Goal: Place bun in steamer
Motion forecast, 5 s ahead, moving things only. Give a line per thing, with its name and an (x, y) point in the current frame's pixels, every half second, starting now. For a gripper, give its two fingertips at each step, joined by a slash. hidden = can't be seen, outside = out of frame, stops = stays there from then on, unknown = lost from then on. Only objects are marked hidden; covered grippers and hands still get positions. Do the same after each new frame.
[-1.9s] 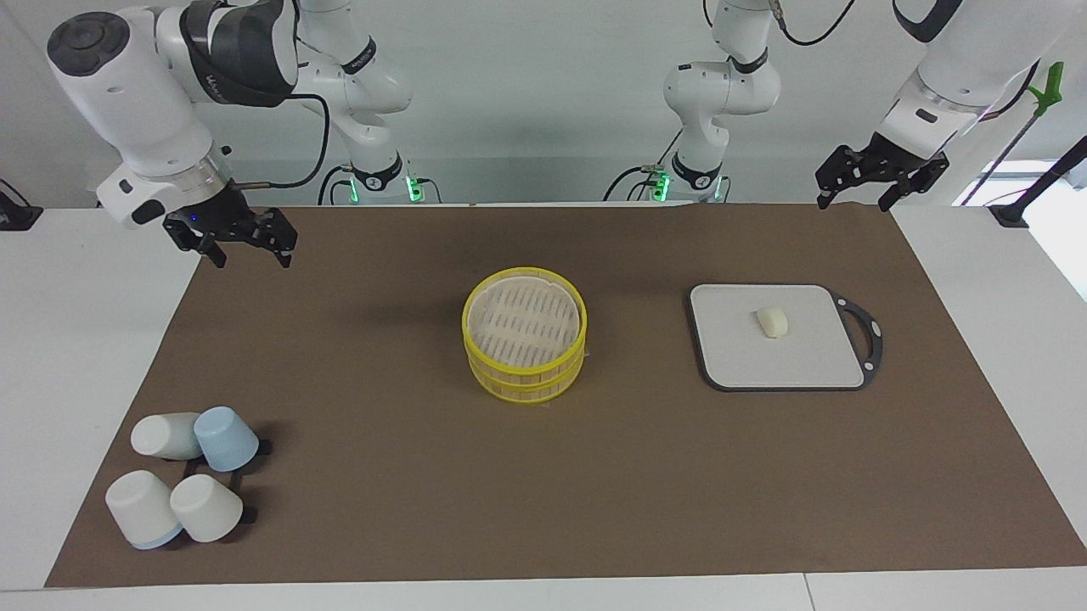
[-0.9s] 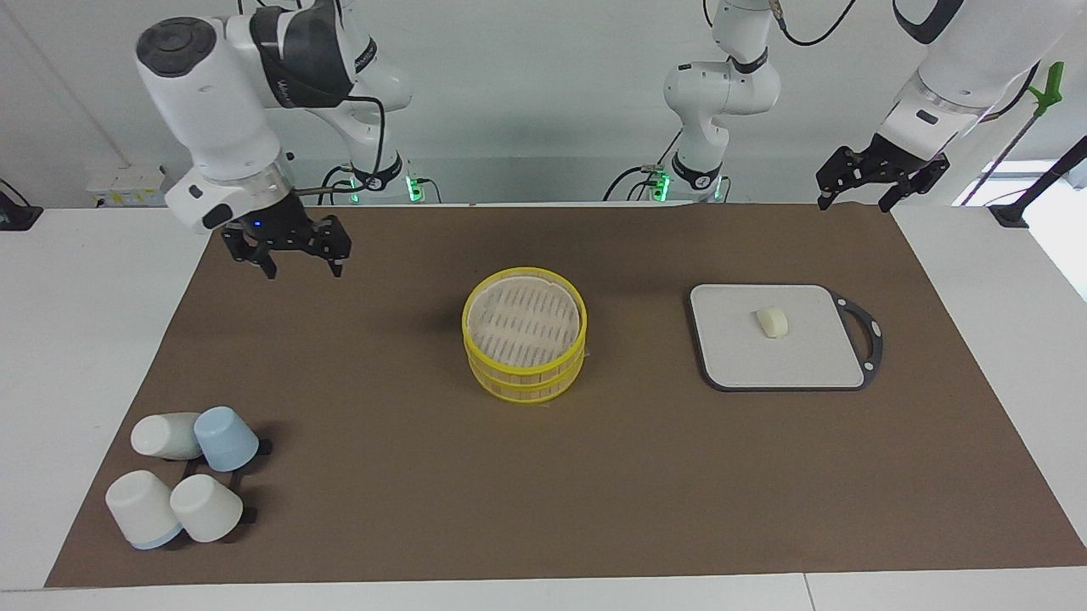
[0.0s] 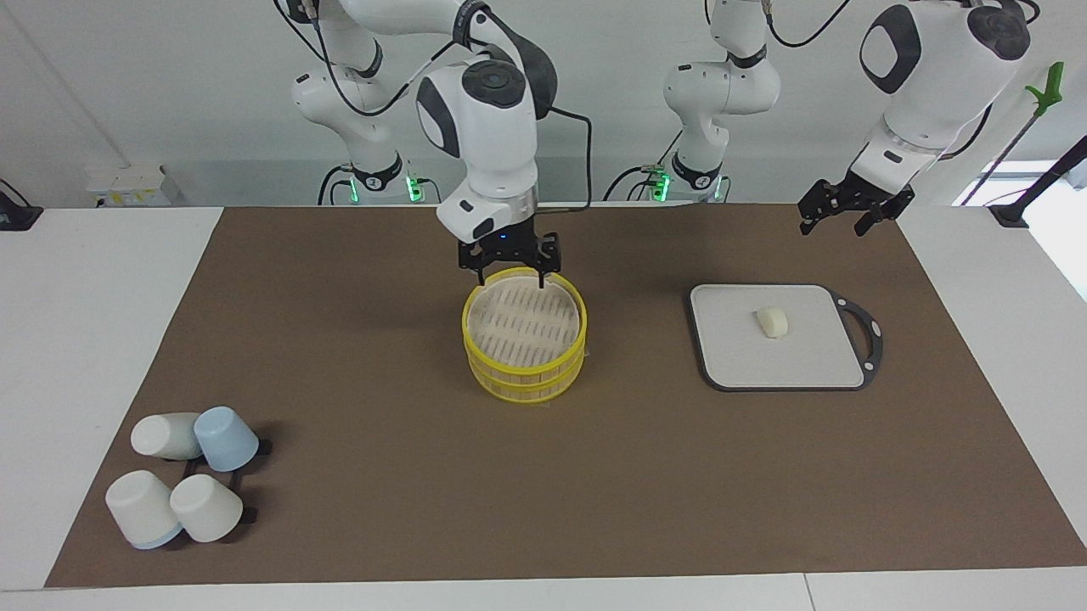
yellow-rimmed steamer lid: (525, 324) (525, 324) (525, 324) (525, 324) (523, 324) (479, 341) (397, 359) (348, 375) (310, 387) (298, 392) (297, 399)
small white bun: (773, 321) (773, 321) (773, 321) (773, 321) (773, 321) (776, 322) (775, 324) (734, 315) (671, 310) (588, 313) (538, 324)
robot's left gripper: (798, 243)/(847, 243) (779, 275)/(823, 273) (768, 307)/(811, 304) (758, 323)/(799, 319) (755, 322)/(794, 319) (766, 325)/(781, 323) (765, 326)/(779, 324) (741, 315)/(757, 311) (662, 315)/(679, 310) (553, 312)/(570, 309) (525, 329)/(541, 327)
robot's right gripper: (518, 286)/(570, 290) (558, 311)/(608, 316) (553, 317)/(602, 322) (564, 321)/(590, 324) (581, 324)/(585, 324) (528, 338)/(533, 338) (466, 350)/(471, 350) (388, 364)/(393, 363) (384, 363)/(388, 362) (366, 366)/(371, 365) (368, 376)/(374, 375)

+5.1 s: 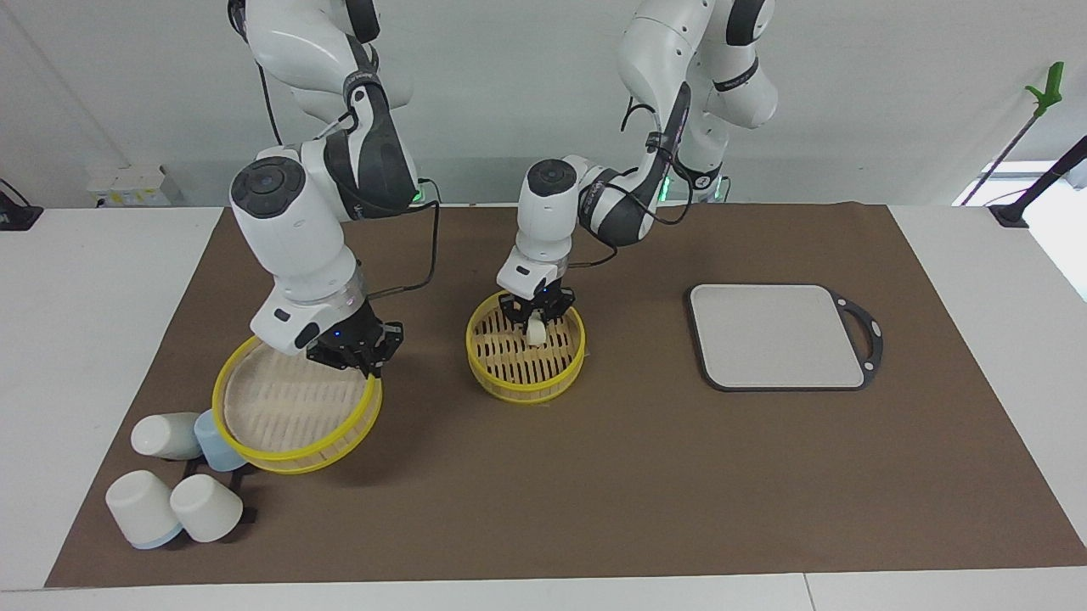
yellow-rimmed steamer lid: (297, 401) (297, 397) (297, 395) (344, 382) (481, 323) (514, 312) (522, 318) stops
robot's left gripper: (524, 333)/(540, 331) (509, 332)/(542, 328) (517, 331)/(561, 323) (567, 303)/(613, 292) (684, 268)/(731, 260) (788, 227)/(834, 225) (829, 213)/(878, 213) (834, 213)/(888, 210) (838, 201)/(894, 198) (817, 207)/(875, 207) (814, 214)/(871, 214)
robot's right gripper: (368, 376)/(374, 375) (369, 373)/(374, 372) (374, 373)/(379, 372) (455, 354)/(460, 354) (553, 315)/(557, 316) (587, 311)/(591, 312) (581, 321)/(585, 322) stops

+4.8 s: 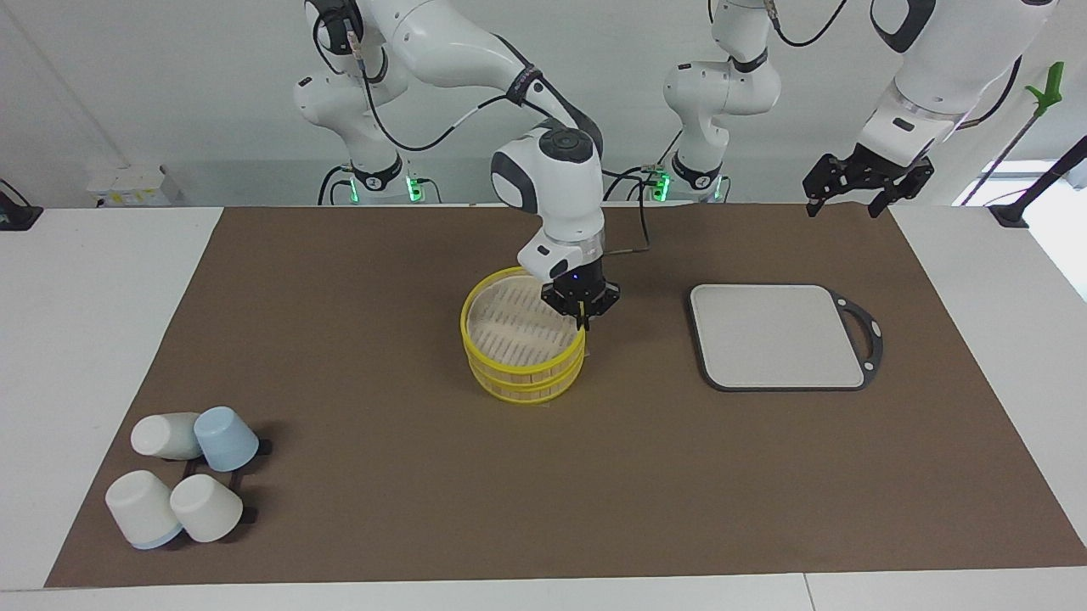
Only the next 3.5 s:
robot's right gripper: (581, 330)/(585, 330) (580, 331)/(587, 331) (540, 323)/(587, 324) (445, 327)/(501, 322) (336, 298)/(396, 288) (275, 262)/(336, 258) (237, 263)/(298, 259) (235, 263)/(296, 260)

